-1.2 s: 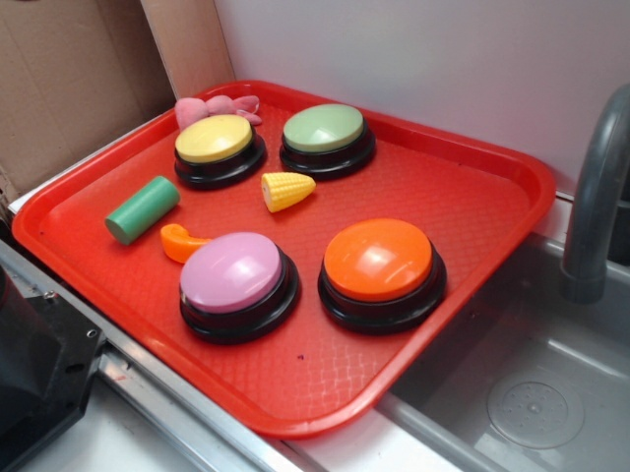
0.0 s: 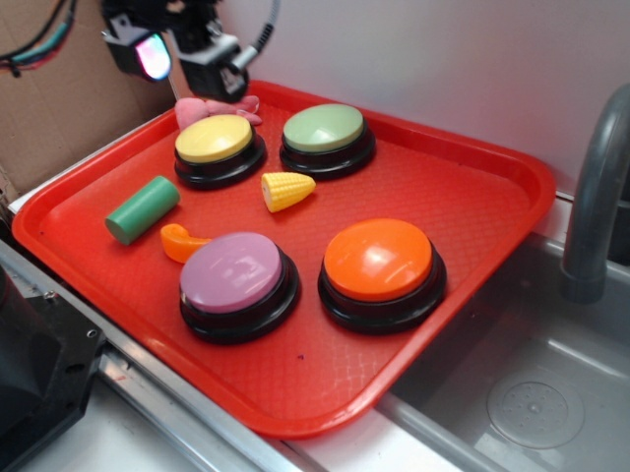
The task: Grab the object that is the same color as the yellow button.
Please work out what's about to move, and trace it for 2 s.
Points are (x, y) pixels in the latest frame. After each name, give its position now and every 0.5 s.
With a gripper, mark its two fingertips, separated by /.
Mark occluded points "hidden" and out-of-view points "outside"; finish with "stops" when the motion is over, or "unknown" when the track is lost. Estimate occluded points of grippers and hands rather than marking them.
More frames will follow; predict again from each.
yellow toy corn: (285, 191) (285, 191) (287, 192) (284, 188) (261, 140)
robot's right gripper: (165, 84)/(226, 98) (228, 139)/(286, 158) (269, 181)/(321, 203) (274, 200)/(317, 219) (246, 158)/(292, 170)

